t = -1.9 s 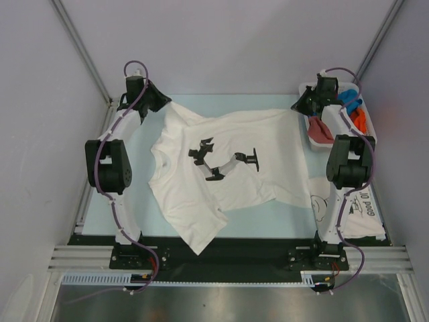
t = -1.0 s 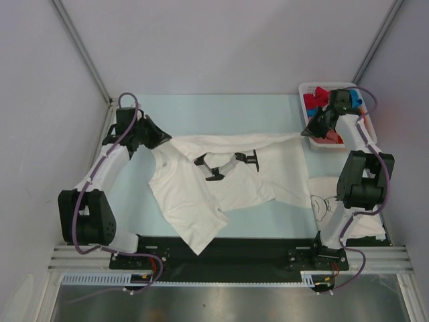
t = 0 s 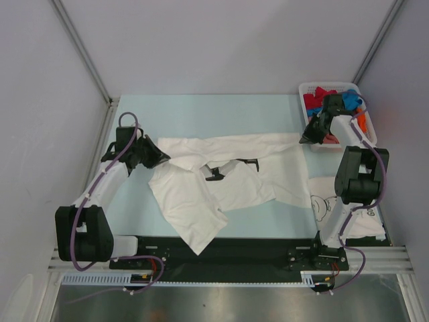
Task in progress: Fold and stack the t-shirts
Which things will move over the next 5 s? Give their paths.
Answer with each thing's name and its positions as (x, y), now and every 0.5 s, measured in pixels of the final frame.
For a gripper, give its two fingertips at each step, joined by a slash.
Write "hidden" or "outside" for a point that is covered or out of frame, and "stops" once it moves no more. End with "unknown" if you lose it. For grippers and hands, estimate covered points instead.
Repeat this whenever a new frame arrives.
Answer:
white t-shirt with black robot arm print: (225, 180) (225, 180) (225, 180) (226, 174) (225, 165) (225, 166) (225, 176) stops
robot's left gripper: (169, 158)/(169, 158) (170, 167)/(170, 167) (167, 168)/(167, 168) (167, 119)/(167, 119) (165, 98)/(165, 98) (164, 93)/(164, 93) (164, 122)/(164, 122) (166, 146)/(166, 146) (163, 150)/(163, 150) (158, 152)/(158, 152) (161, 162)/(161, 162)
robot's right gripper: (301, 142)/(301, 142) (301, 146)/(301, 146) (301, 148)/(301, 148) (298, 112)/(298, 112) (293, 96)/(293, 96) (294, 101)/(294, 101) (295, 119)/(295, 119) (296, 136)/(296, 136) (297, 142)/(297, 142) stops

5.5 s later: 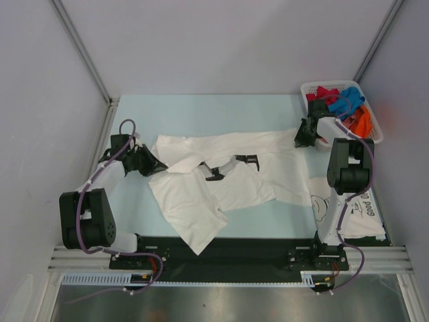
white t-shirt with black robot arm print: (225, 180) (225, 180) (225, 180) (225, 180) (225, 180) (223, 179) (213, 174) (202, 169) stops
robot's left gripper: (167, 167)/(167, 167) (173, 169)/(173, 169) (175, 171)/(175, 171) (146, 147)/(160, 137) (151, 143)/(163, 137) (160, 146)/(160, 146) (140, 133)/(140, 132) (129, 135)/(142, 125) (133, 136)/(145, 127) (136, 134)/(143, 129) (140, 130)/(140, 130)
robot's right gripper: (297, 147)/(297, 147) (298, 146)/(298, 146) (298, 146)/(298, 146) (290, 148)/(300, 152) (279, 153)/(290, 156) (281, 153)/(293, 156) (276, 155)/(287, 160) (280, 137)/(294, 144) (276, 127)/(289, 133) (273, 129)/(281, 132) (280, 127)/(280, 127)

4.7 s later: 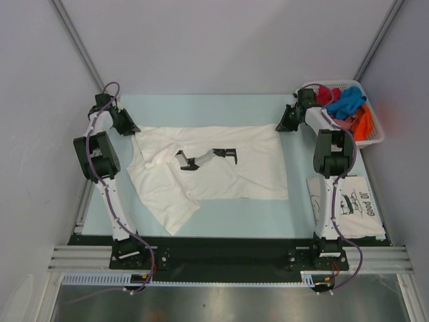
robot's left gripper: (138, 133)/(140, 131) (140, 127)/(140, 127) (130, 132)/(142, 122) (129, 165)/(139, 156) (137, 193)/(145, 183) (136, 190)/(137, 189) (135, 191)/(140, 185) (139, 188)/(140, 188) (135, 189)/(135, 189) (130, 191)/(130, 191) (133, 194)/(134, 194)
robot's right gripper: (276, 130)/(277, 131) (283, 126)/(283, 126) (284, 123)/(291, 126) (293, 131)/(306, 136) (290, 175)/(302, 180) (288, 182)/(298, 188) (288, 184)/(297, 189) (289, 189)/(294, 191) (293, 190)/(293, 190) (301, 188)/(301, 188) (301, 188)/(301, 188)

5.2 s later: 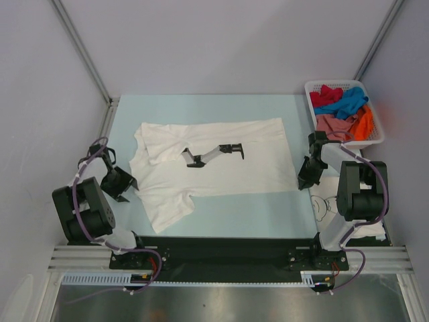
robot's left gripper: (128, 200)/(136, 190) (142, 210)/(150, 200) (147, 205)/(155, 194) (143, 161)/(154, 150) (149, 162)/(158, 154) (156, 159)/(157, 158) (159, 137)/(159, 137) (162, 125)/(162, 125) (163, 122)/(163, 122) (164, 122)/(164, 122) (165, 128)/(165, 128)
robot's right gripper: (301, 188)/(301, 188) (296, 183)/(308, 188) (288, 183)/(299, 188) (218, 156)/(226, 159) (186, 150)/(191, 155) (180, 154)/(187, 158) (182, 155)/(183, 156) (177, 153)/(178, 155) (175, 149)/(177, 151) (174, 146)/(178, 151) (178, 148)/(180, 150)

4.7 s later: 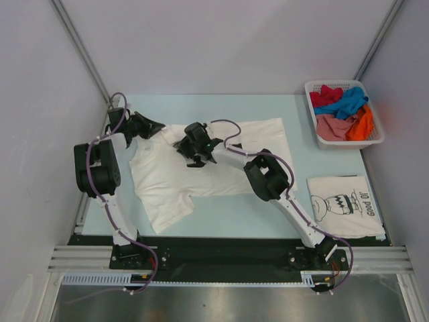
robot's left gripper: (164, 126)/(164, 126) (165, 129)/(165, 129) (165, 130)/(165, 130) (165, 137)/(165, 137) (158, 152)/(158, 152) (158, 159)/(158, 159) (149, 172)/(153, 167) (129, 135)/(143, 126) (136, 128)/(147, 123) (142, 130)/(148, 127) (143, 127)/(143, 127)
robot's right gripper: (176, 147)/(179, 150) (178, 148)/(179, 150) (179, 149)/(179, 149) (186, 155)/(186, 155) (187, 155)/(187, 155) (191, 158)/(191, 158) (194, 161)/(195, 162) (223, 149)/(228, 151) (239, 155)/(244, 157) (253, 148)/(257, 150) (270, 118)/(273, 119)

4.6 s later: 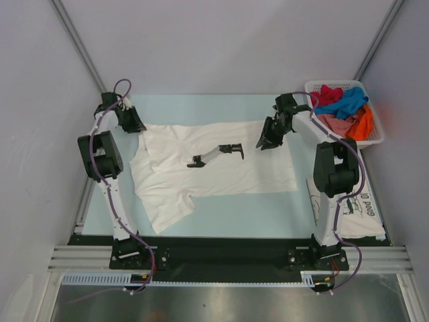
white t-shirt with black robot arm print: (206, 166) (204, 163) (204, 163) (204, 163) (204, 163) (204, 163) (205, 162) (206, 161) (206, 160) (209, 148) (209, 144)
robot's left gripper: (143, 130)/(146, 129) (142, 126)/(142, 126) (124, 150)/(137, 139) (140, 215)/(151, 201) (143, 216)/(149, 207) (148, 210)/(148, 210) (151, 203)/(151, 203) (152, 198)/(152, 198) (149, 189)/(149, 189) (148, 150)/(148, 150) (144, 126)/(144, 126)
robot's right gripper: (258, 147)/(262, 149) (271, 116)/(274, 118) (271, 148)/(281, 150) (265, 167)/(275, 169) (273, 172)/(284, 175) (289, 181)/(299, 188) (291, 187)/(295, 192) (289, 188)/(292, 191) (291, 189)/(291, 189) (288, 159)/(288, 159) (285, 143)/(285, 143)

